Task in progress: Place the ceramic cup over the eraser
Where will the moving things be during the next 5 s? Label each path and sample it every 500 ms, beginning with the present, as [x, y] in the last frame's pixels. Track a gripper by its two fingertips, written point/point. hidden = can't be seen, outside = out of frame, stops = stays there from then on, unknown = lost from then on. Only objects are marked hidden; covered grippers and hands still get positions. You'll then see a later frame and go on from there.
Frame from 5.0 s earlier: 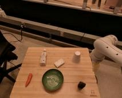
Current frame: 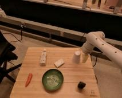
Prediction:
robot's right gripper: [83, 62]/[80, 51] [82, 63]/[79, 52] [81, 63]/[78, 52] [81, 62]/[78, 52] [81, 62]/[78, 52] [85, 58]/[82, 46] [82, 57]/[79, 46] [80, 59]/[76, 49] [80, 60]/[77, 53] [79, 60]/[77, 55] [79, 60]/[77, 54]

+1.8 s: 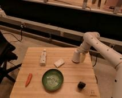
white ceramic cup: [76, 56] [78, 58] stops
robot's right gripper: [81, 63]/[77, 53] [84, 59]/[81, 48] [84, 57]/[81, 45] [81, 58]/[77, 47] [80, 60]/[76, 51] [79, 60]/[77, 55] [80, 61]/[77, 54] [79, 61]/[77, 55] [79, 61]/[77, 55] [79, 60]/[77, 56] [80, 54]/[80, 53]

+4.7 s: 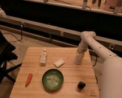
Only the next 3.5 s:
white ceramic cup: [79, 58] [79, 57] [80, 57] [81, 57] [82, 56] [83, 56] [84, 56] [85, 55]
robot's right gripper: [79, 57]/[79, 55] [80, 53]/[79, 53] [80, 53]/[79, 52] [81, 53]/[80, 51] [81, 54]/[81, 53] [84, 52]/[84, 52] [85, 55]/[84, 54] [87, 55]/[86, 54]

